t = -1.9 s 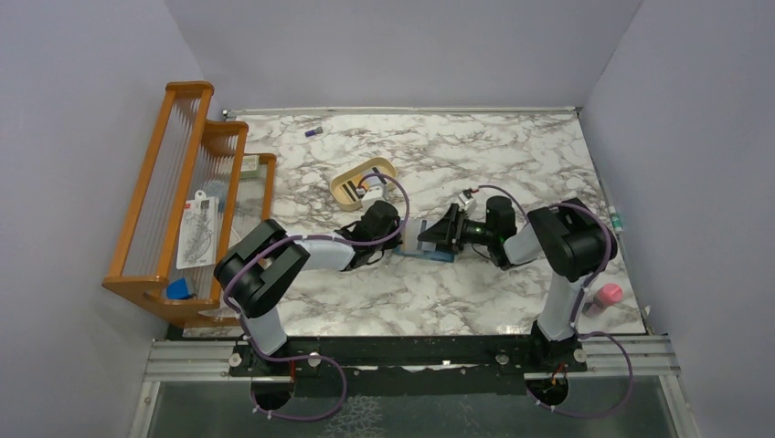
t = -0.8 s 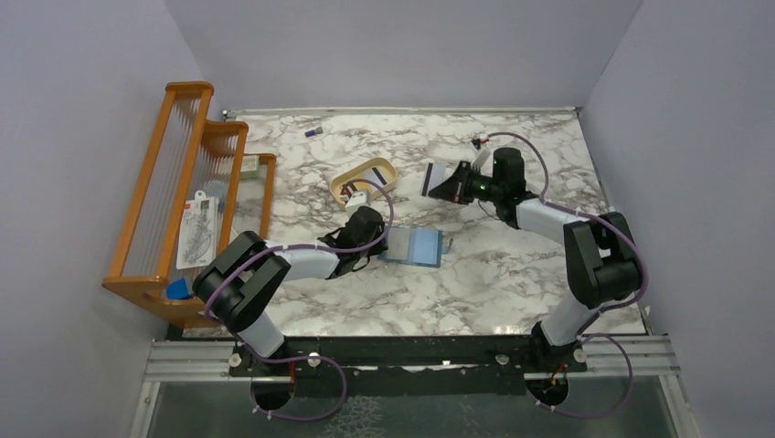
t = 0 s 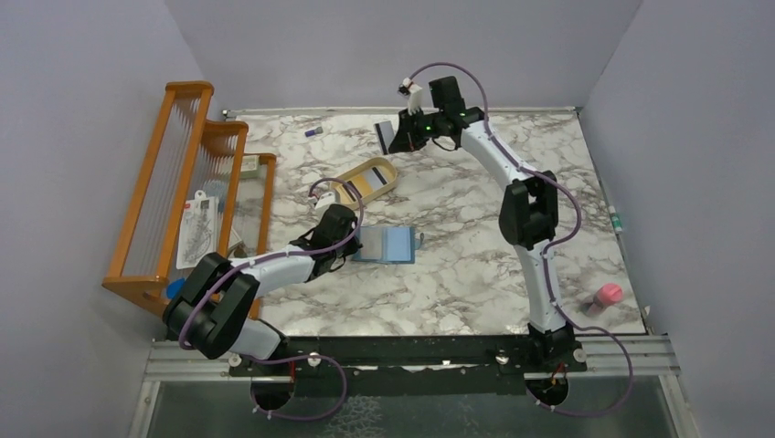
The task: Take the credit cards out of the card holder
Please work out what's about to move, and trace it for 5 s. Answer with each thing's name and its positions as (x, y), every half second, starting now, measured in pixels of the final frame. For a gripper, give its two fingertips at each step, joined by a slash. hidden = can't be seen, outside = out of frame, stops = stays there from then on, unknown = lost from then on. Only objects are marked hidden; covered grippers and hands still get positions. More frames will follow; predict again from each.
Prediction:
silver card with black stripe: (389, 137) (383, 154) (377, 170) (376, 177) stops
robot's left gripper: (356, 239)/(356, 239) (353, 241)/(353, 241) (351, 242)/(351, 242) (351, 242)/(351, 242) (352, 242)/(352, 242) (359, 239)/(359, 239) (363, 215)/(363, 215) (364, 221)/(364, 221) (368, 220)/(368, 220) (367, 222)/(367, 222) (365, 234)/(365, 234)
robot's right gripper: (390, 152)/(390, 152) (379, 181)/(379, 181) (383, 179)/(383, 179) (378, 182)/(392, 173) (390, 155)/(410, 144) (379, 233)/(395, 228) (380, 234)/(393, 230) (387, 245)/(403, 240) (390, 239)/(408, 234) (392, 237)/(410, 233) (391, 222)/(409, 217)

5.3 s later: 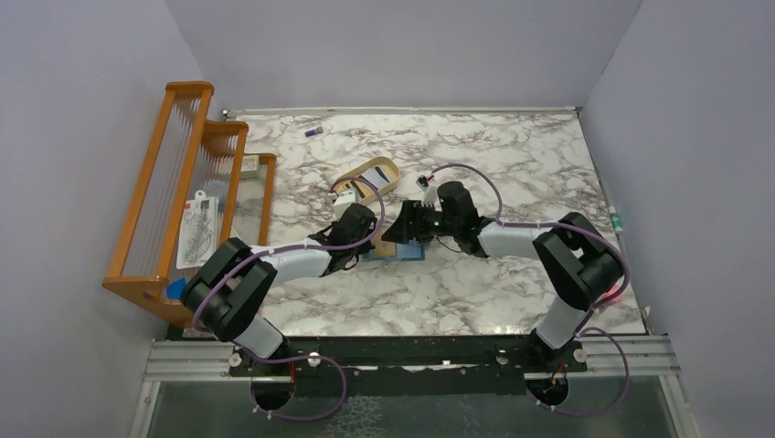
robot's right gripper: (383, 236)/(399, 235) (384, 238)/(400, 238) (390, 233)/(406, 234) (384, 236)/(397, 239) (383, 236)/(395, 243) (378, 233)/(391, 242) (371, 232)/(382, 241) (366, 233)/(379, 241) (366, 232)/(378, 239) (364, 229)/(375, 238) (363, 228)/(372, 236)

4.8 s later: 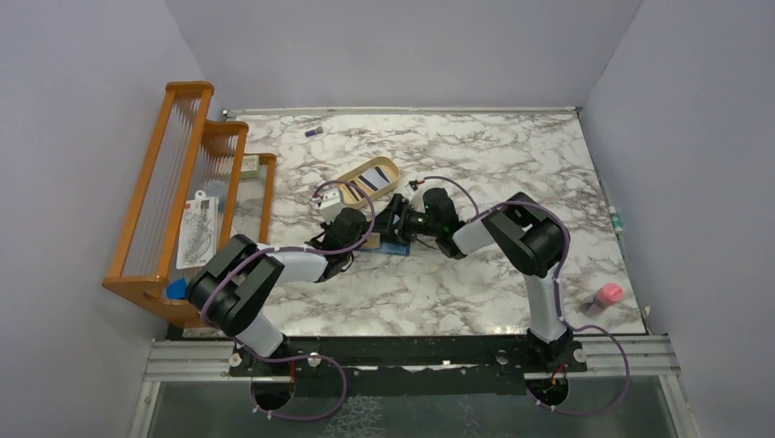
robot's right gripper: (363, 228)/(373, 237) (362, 227)/(372, 237) (358, 227)/(369, 237) (363, 232)/(372, 241) (375, 232)/(384, 241) (385, 228)/(394, 237) (376, 227)/(388, 235) (374, 231)/(388, 240) (367, 235)/(380, 245) stops

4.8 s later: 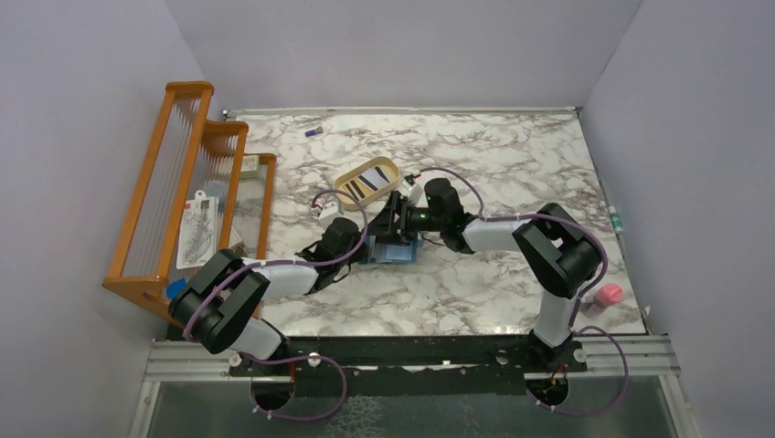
gold card: (377, 243) (378, 250) (381, 250) (386, 248) (388, 248) (397, 245) (411, 231) (412, 190) (379, 157) (359, 171) (356, 180)
robot's right gripper: (362, 232)/(374, 240) (368, 245)/(381, 252) (374, 247)/(384, 253) (382, 243)/(389, 247) (389, 248)/(393, 250) (395, 249)/(395, 250) (417, 241)/(418, 241) (420, 190)/(420, 190) (382, 159)/(382, 159) (364, 176)/(364, 176) (360, 181)/(360, 181)

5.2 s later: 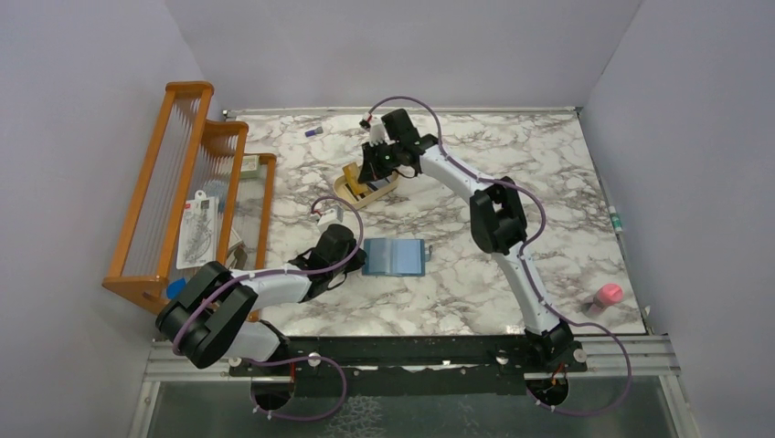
blue card holder: (394, 256) (394, 256) (394, 256) (392, 256) (390, 230) (410, 242) (414, 246) (420, 248) (420, 249) (422, 248) (425, 245)
robot's left gripper: (365, 253)/(365, 253) (365, 253)/(365, 253) (365, 253)/(365, 253) (364, 250)/(364, 250) (372, 214)/(372, 214) (393, 220)/(393, 220) (395, 226)/(395, 226) (402, 227)/(402, 227) (403, 228)/(403, 228) (403, 228)/(403, 228) (399, 234)/(399, 234)
robot's right gripper: (359, 183)/(359, 183) (357, 189)/(358, 189) (352, 196)/(367, 189) (369, 156)/(388, 146) (395, 213)/(411, 207) (403, 208)/(421, 201) (421, 208)/(441, 207) (412, 223)/(431, 221) (406, 228)/(424, 225) (404, 225)/(422, 223) (398, 230)/(415, 228)

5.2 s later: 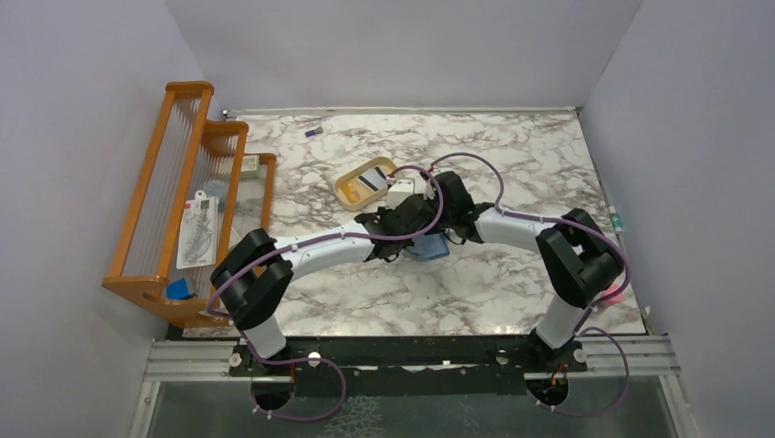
blue card holder: (427, 243) (421, 247) (419, 246) (415, 250) (413, 253) (413, 253) (411, 253) stops
robot's left gripper: (400, 233)/(400, 233) (400, 224)/(400, 224) (399, 225)/(399, 225) (388, 242)/(388, 242) (385, 249)/(385, 249) stops
robot's right gripper: (400, 230)/(418, 227) (421, 236)/(442, 230) (437, 207)/(463, 202) (409, 220)/(428, 220) (396, 229)/(410, 232) (398, 237)/(413, 241) (397, 244)/(411, 248) (392, 244)/(405, 248) (387, 244)/(400, 249) (378, 244)/(390, 252) (379, 247)/(390, 256)

